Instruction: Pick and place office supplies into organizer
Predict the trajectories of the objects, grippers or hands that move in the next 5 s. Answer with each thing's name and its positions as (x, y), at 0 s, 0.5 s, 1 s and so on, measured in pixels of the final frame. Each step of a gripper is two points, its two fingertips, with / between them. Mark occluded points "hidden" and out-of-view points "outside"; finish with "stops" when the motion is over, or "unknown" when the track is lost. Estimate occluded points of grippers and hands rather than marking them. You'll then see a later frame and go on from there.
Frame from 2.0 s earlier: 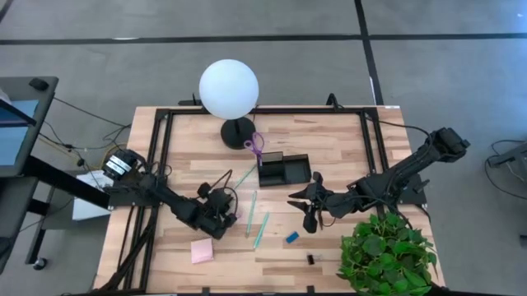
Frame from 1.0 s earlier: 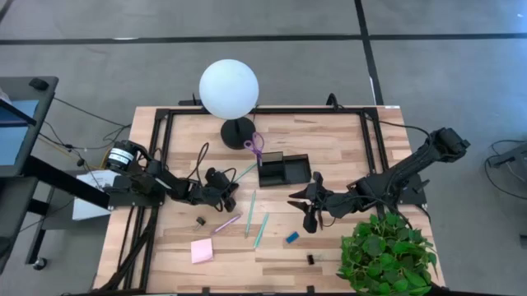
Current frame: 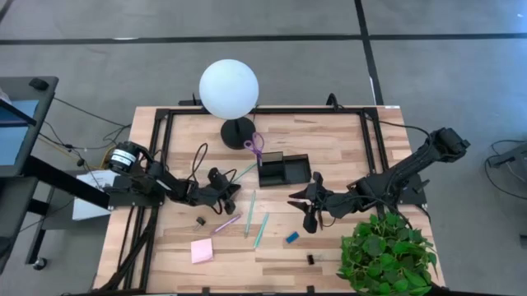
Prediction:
teal pen: (240, 177) (239, 177) (239, 176) (239, 176) (236, 173) (239, 175) (244, 179) (234, 164) (238, 163) (243, 162) hidden
robot's left gripper: (242, 186)/(242, 186) (237, 176)/(240, 182) (226, 175)/(233, 182) (228, 176)/(234, 183) (231, 176)/(232, 177) (238, 179)/(238, 179) (240, 178)/(241, 179) (232, 164)/(232, 165) (220, 157)/(221, 158) (232, 164)/(232, 164) (249, 157)/(249, 157)

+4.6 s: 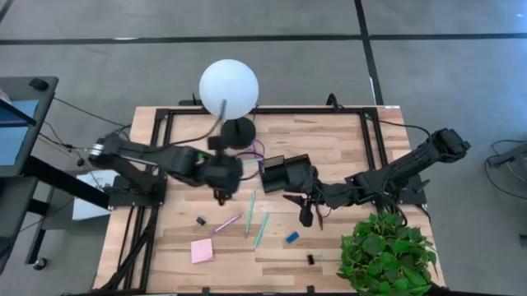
teal pen: (244, 162) hidden hidden hidden hidden (267, 164) stops
robot's left gripper: (235, 163)/(235, 163) (251, 158)/(251, 159) (254, 160)/(254, 163) (254, 156)/(253, 161) (237, 138)/(239, 144) (222, 151)/(225, 156) (219, 159)/(222, 164) stops
robot's right gripper: (283, 196)/(284, 191) (283, 199)/(284, 194) (287, 201)/(288, 196) (287, 201)/(288, 196) (302, 196)/(305, 192) (312, 193)/(316, 190) (318, 199)/(322, 197) (316, 200)/(319, 197) (317, 197)/(320, 194) (315, 196)/(319, 194) (311, 200)/(314, 198)

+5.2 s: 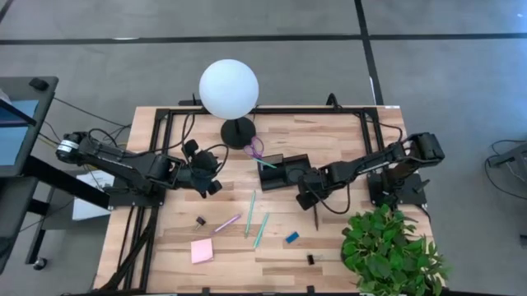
black pen: (315, 212) (302, 199) (288, 186) (277, 171) (277, 154) (272, 160) stops
robot's left gripper: (219, 158)/(222, 163) (219, 158)/(222, 163) (219, 156)/(222, 160) (225, 154)/(228, 159) (225, 155)/(228, 159) (224, 155)/(227, 160) (225, 156)/(227, 161) (225, 185)/(227, 190) (200, 211)/(202, 215) (196, 211)/(201, 220) (199, 216)/(204, 224)
robot's right gripper: (312, 199)/(315, 197) (314, 198)/(316, 197) (290, 186)/(291, 185) (270, 155)/(271, 154) (269, 143)/(269, 142) (263, 153)/(265, 151) (263, 156)/(266, 150) (268, 171)/(270, 161) (268, 180)/(269, 171) stops

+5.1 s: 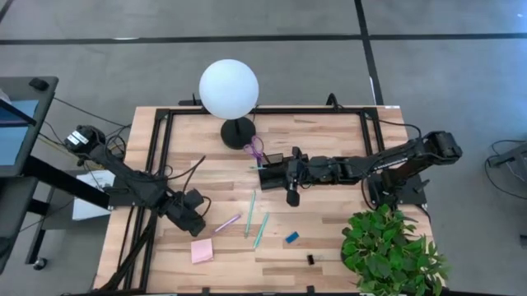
teal pen: (264, 169) (264, 169) (264, 169) (264, 169) (264, 169) (268, 167) (273, 165) (278, 163) stops
black desk organizer: (285, 171) (285, 171) (285, 171) (285, 171) (285, 171) (288, 170) (294, 169) (299, 168) stops
purple scissors: (258, 153) (258, 153) (258, 153) (258, 153) (258, 153) (261, 152) (267, 151) (273, 150) stops
black pen: (269, 162) (269, 162) (269, 162) (269, 162) (269, 162) (273, 161) (279, 160) (285, 159) stops
robot's left gripper: (198, 215)/(204, 223) (199, 218)/(205, 226) (199, 217)/(206, 225) (199, 214)/(203, 219) (211, 201)/(215, 205) (252, 178)/(254, 184) (271, 172)/(272, 179) (282, 171)/(284, 178) (281, 175)/(283, 182) (290, 173)/(292, 180) (295, 172)/(297, 179)
robot's right gripper: (269, 180)/(270, 172) (269, 180)/(270, 172) (269, 180)/(270, 172) (269, 180)/(270, 172) (268, 179)/(269, 171) (270, 184)/(270, 177) (272, 173)/(274, 165) (274, 174)/(276, 167) (277, 166)/(281, 159) (290, 153)/(295, 147) (289, 154)/(294, 148)

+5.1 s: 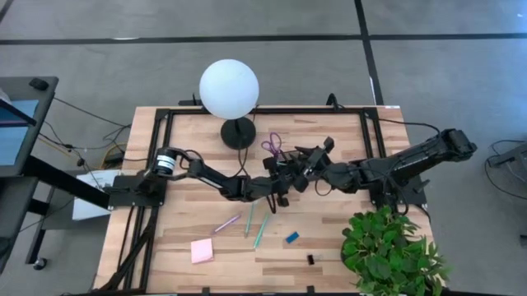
robot's left gripper: (294, 171)/(296, 178) (290, 169)/(293, 177) (292, 171)/(295, 182) (278, 179)/(280, 189) (237, 167)/(243, 177) (223, 175)/(231, 186) stops
robot's right gripper: (290, 155)/(294, 148) (290, 155)/(295, 149) (290, 157)/(295, 150) (299, 167)/(303, 160) (309, 173)/(312, 165) (301, 209)/(299, 200) (298, 241)/(293, 235) (296, 260)/(290, 255) (297, 250)/(294, 246) (309, 254)/(305, 252) (311, 257)/(308, 255)

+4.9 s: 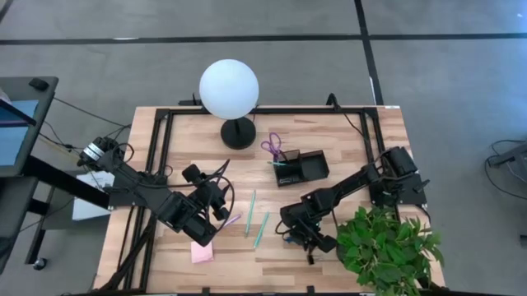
green potted plant: (386, 252) (373, 253) (378, 253) (407, 244) (406, 244) (408, 246) (410, 249) stops
robot's right gripper: (310, 255)/(306, 252) (305, 257)/(301, 254) (303, 251)/(299, 248) (312, 261)/(307, 259) (316, 264)/(311, 262) (304, 244)/(300, 241) (308, 219)/(306, 215) (295, 225)/(294, 221) (296, 211)/(298, 202) (309, 204)/(313, 198) (303, 207)/(309, 198)

